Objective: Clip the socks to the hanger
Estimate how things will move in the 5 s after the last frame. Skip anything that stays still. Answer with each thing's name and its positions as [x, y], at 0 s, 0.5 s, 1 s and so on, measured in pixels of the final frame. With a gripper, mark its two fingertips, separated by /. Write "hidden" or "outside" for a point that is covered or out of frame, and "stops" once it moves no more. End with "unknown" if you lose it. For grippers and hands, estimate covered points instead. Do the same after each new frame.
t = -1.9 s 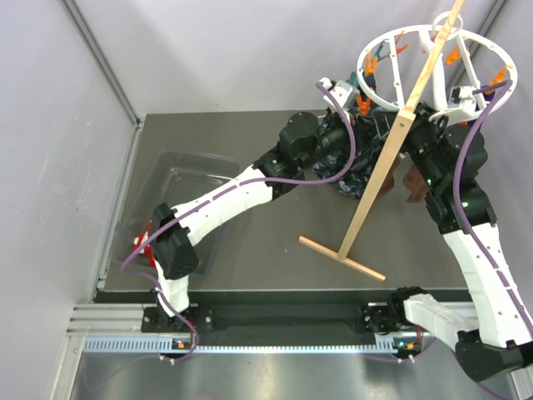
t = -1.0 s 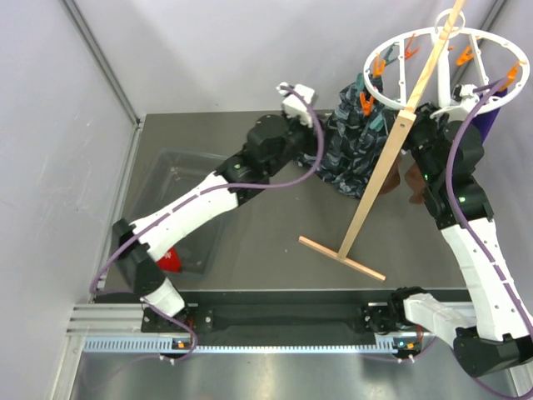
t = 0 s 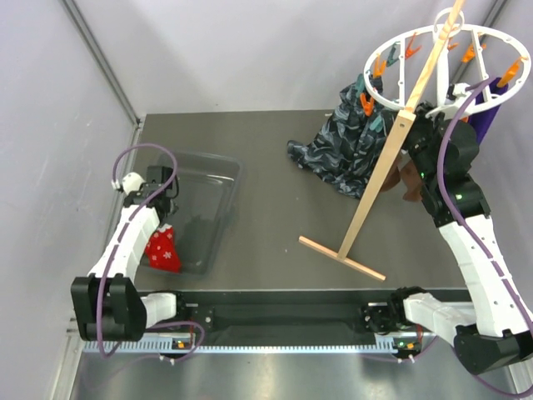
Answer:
red Christmas sock: [157, 248] [168, 239] [177, 221] [176, 222] [176, 222] [176, 221] [176, 220] [206, 169] [289, 158] [335, 170] [344, 169]
red Christmas sock: [164, 248] [176, 235] [186, 216] stops
robot's left gripper: [150, 228]/[164, 214] [162, 243]/[162, 243] [181, 202]/[182, 200] [161, 210]/[176, 194] [155, 213]/[164, 196] [159, 215]/[165, 200] [162, 207]/[162, 207] [183, 159]/[183, 159] [295, 134]/[295, 134] [343, 151]/[343, 151] [364, 140]/[364, 140]

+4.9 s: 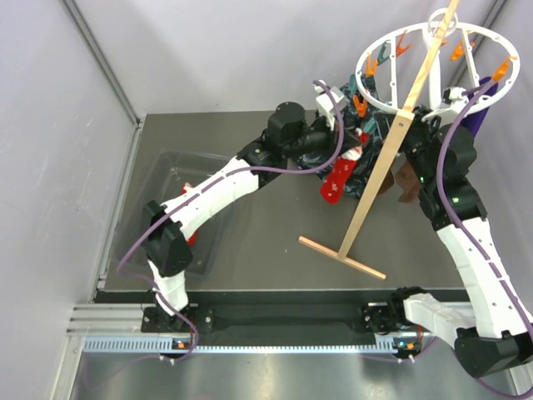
red Christmas sock: [344, 168] [346, 170] [352, 169] [350, 171] [351, 169] [345, 170] [347, 170] [353, 168] stops

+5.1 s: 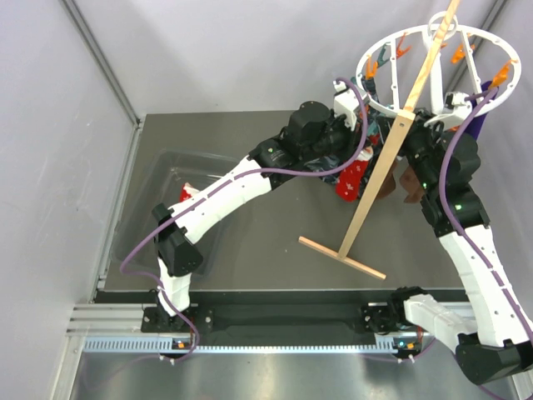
red Christmas sock: [356, 169] [358, 169] [360, 167] [365, 164] [372, 154] [369, 156] [373, 151] [373, 152] [387, 166] [409, 179] [406, 178]
white round clip hanger: [439, 72] [440, 73] [440, 74] [442, 72] [442, 72] [442, 72] [443, 72] [443, 72] [441, 74] [431, 77] [425, 73]
dark leaf-patterned cloth: [348, 146] [348, 146] [348, 146] [346, 144] [344, 143] [344, 143] [344, 143] [344, 143] [347, 149] [342, 160] [336, 164]
robot's left gripper: [369, 141]/[369, 141] [370, 141]/[370, 141] [372, 137]/[372, 137] [348, 135]/[367, 152] [316, 116]/[336, 129] [337, 112]/[354, 125] [352, 93]/[364, 107] [368, 106]/[371, 110] [380, 125]/[383, 130] [394, 139]/[399, 145] [389, 143]/[392, 147]
robot's right gripper: [379, 118]/[379, 118] [377, 119]/[383, 120] [370, 127]/[387, 131] [381, 136]/[401, 141] [399, 137]/[421, 144] [402, 139]/[424, 146] [396, 142]/[417, 147] [397, 144]/[418, 148] [397, 144]/[420, 148] [396, 134]/[418, 141] [381, 130]/[398, 137]

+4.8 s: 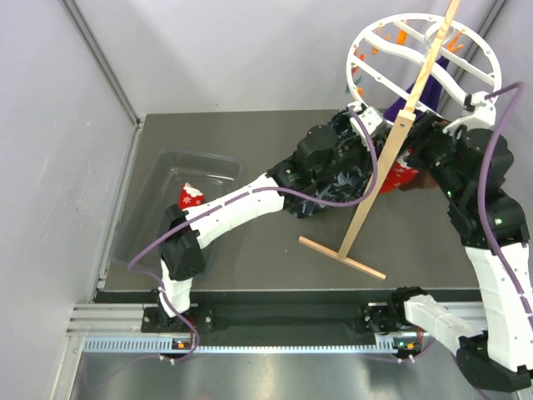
red Christmas sock: [400, 169] [413, 188] [398, 169] [399, 177] [397, 171] [397, 173] [396, 176] stops
red Christmas sock: [187, 216] [187, 216] [187, 216] [187, 216] [187, 216] [187, 216] [187, 216] [187, 216] [188, 193] [192, 159] [194, 213]
robot's left gripper: [391, 141]/[395, 146] [388, 142]/[391, 146] [386, 142]/[390, 146] [327, 136]/[345, 150] [193, 145]/[214, 143] [182, 208]/[199, 196] [187, 223]/[199, 209] [190, 217]/[192, 215] [189, 202]/[189, 202] [186, 155]/[186, 155] [174, 211]/[185, 202]
robot's right gripper: [387, 129]/[407, 137] [381, 131]/[393, 136] [389, 133]/[389, 133] [387, 132]/[387, 133] stops

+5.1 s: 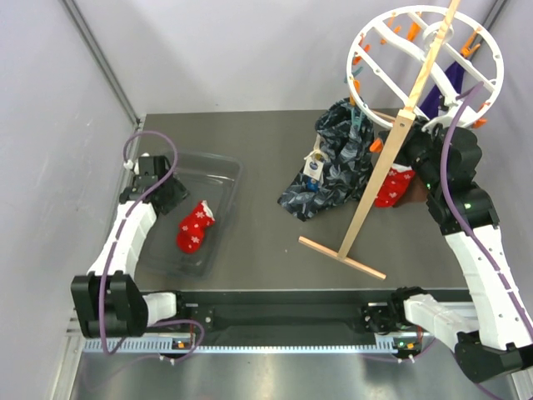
red Christmas sock: [195, 227] [196, 228] [196, 230] [199, 213] [202, 203] [204, 206] [205, 208] [207, 208] [207, 206] [217, 190] [278, 159]
robot's left gripper: [175, 204]/[186, 195] [195, 204]/[206, 197] [204, 207]/[205, 206] [192, 155]/[192, 155] [186, 234]/[196, 225] [187, 208]/[197, 200] [198, 209]/[209, 200] [202, 215]/[207, 210] [202, 219]/[206, 216] [199, 189]/[199, 189] [266, 147]/[266, 147]

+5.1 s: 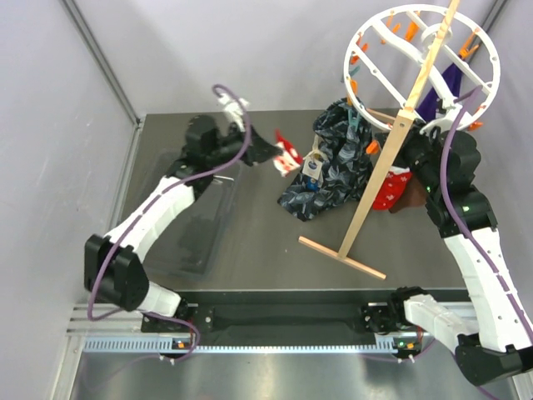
red Christmas sock: [287, 155] [328, 163] [345, 164] [350, 165] [350, 165] [348, 167] [348, 168] [350, 165] [350, 162] stops
white round clip hanger: [422, 68] [418, 68] [412, 67] stops
robot's left gripper: [281, 149]/[281, 149] [332, 158]/[332, 158] [344, 155]/[344, 155] [353, 157]/[353, 157] [354, 155]/[354, 155] [349, 160]/[349, 160] [352, 161]/[352, 161] [353, 153]/[353, 153] [354, 150]/[354, 150] [355, 146]/[355, 146] [358, 144]/[358, 144]
robot's right gripper: [379, 135]/[380, 135] [377, 135]/[378, 135] [371, 134]/[371, 134] stops

